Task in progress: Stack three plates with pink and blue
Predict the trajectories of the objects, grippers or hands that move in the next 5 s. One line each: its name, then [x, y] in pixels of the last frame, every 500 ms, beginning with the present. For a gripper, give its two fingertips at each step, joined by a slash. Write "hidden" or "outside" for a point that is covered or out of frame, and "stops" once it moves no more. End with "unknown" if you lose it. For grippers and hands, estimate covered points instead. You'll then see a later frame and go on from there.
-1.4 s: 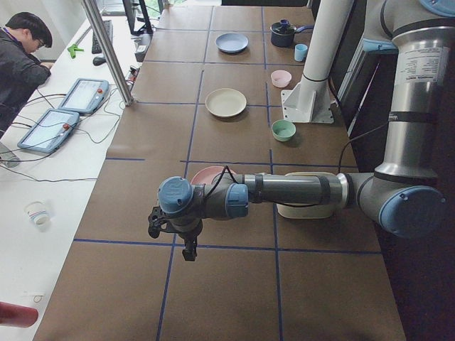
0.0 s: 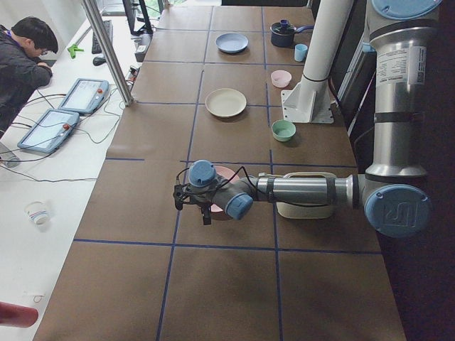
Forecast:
pink plate: [215, 188] [215, 188] [215, 188] [211, 180] [201, 164] [202, 141] [206, 116] [211, 99] [221, 101] [225, 102] [225, 102]
robot's left gripper: [207, 221]/[206, 200] [215, 216]/[212, 196] [216, 217]/[214, 201] [217, 209]/[216, 207] [209, 191]/[209, 190] [191, 152]/[190, 152] [207, 116]/[207, 115] [226, 110]/[226, 109] [235, 109]/[234, 108] [236, 113]/[231, 103] [232, 116]/[228, 102]

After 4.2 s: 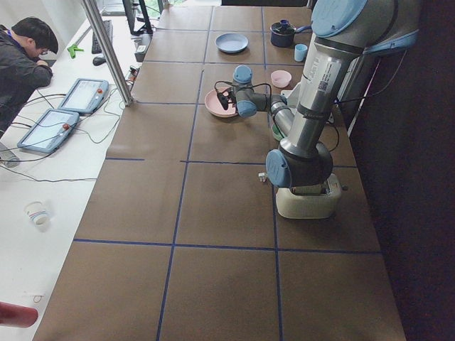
blue plate: [232, 43] [232, 43] [232, 43] [232, 43] [232, 43] [232, 43] [232, 43] [232, 43] [227, 44] [216, 46] [215, 58]
robot's left gripper: [236, 111]/[234, 108] [236, 114]/[230, 100] [227, 123]/[225, 109] [213, 145]/[214, 131] [206, 156]/[207, 139] [205, 156]/[205, 139] [204, 155]/[204, 138] [204, 155]/[204, 137] [203, 158]/[204, 140] [193, 182]/[198, 163] [183, 214]/[191, 193]
robot's right gripper: outside outside [233, 2]/outside [229, 14]/[230, 9] [230, 27]/[231, 23] [233, 34]/[234, 29] [234, 36]/[235, 31] [234, 36]/[234, 34] [230, 33]/[230, 33] [220, 33]/[220, 33] [218, 54]/[218, 54]

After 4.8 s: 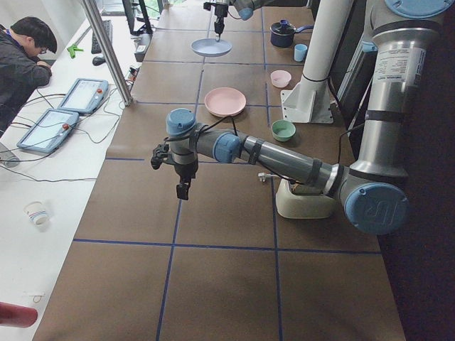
blue plate: [211, 47] [219, 68] [226, 90] [227, 97] stops
robot's left gripper: [186, 200]/[193, 180] [184, 220]/[192, 199] [184, 225]/[192, 204] [184, 225]/[192, 204] [184, 227]/[192, 205] [186, 245]/[192, 221] [190, 256]/[195, 230] [191, 257]/[196, 231] stops
robot's right gripper: [218, 42]/[218, 42] [221, 68]/[222, 68] [233, 84]/[233, 83] [232, 82]/[233, 81] [227, 75]/[230, 70] [222, 50]/[223, 43] [219, 26]/[218, 20] [228, 8]/[225, 3] [234, 3]/outside [231, 4]/outside [229, 4]/outside

